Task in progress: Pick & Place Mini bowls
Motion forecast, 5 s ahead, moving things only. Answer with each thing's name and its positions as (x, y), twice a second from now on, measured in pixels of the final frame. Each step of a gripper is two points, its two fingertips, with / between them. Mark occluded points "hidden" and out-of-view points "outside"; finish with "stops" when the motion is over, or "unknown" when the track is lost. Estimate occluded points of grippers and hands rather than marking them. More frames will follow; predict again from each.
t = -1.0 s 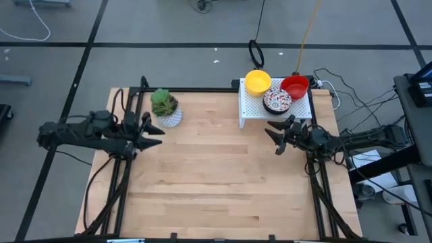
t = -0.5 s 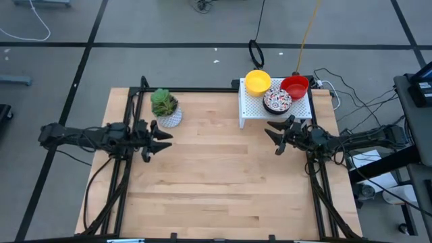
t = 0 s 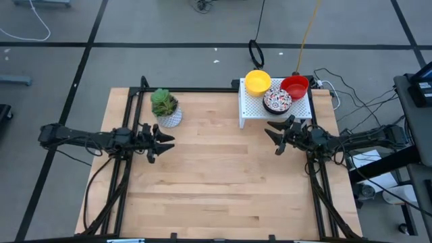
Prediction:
robot's left gripper: (175, 139)/(174, 146) (175, 139)/(175, 146) (175, 139)/(174, 146) (172, 137)/(171, 144) (168, 134)/(167, 141) stops
robot's right gripper: (265, 131)/(268, 125) (265, 131)/(268, 125) (271, 126)/(273, 120) (284, 116)/(285, 111) (294, 109)/(296, 104) (294, 106)/(296, 101) (297, 101)/(300, 97) stops

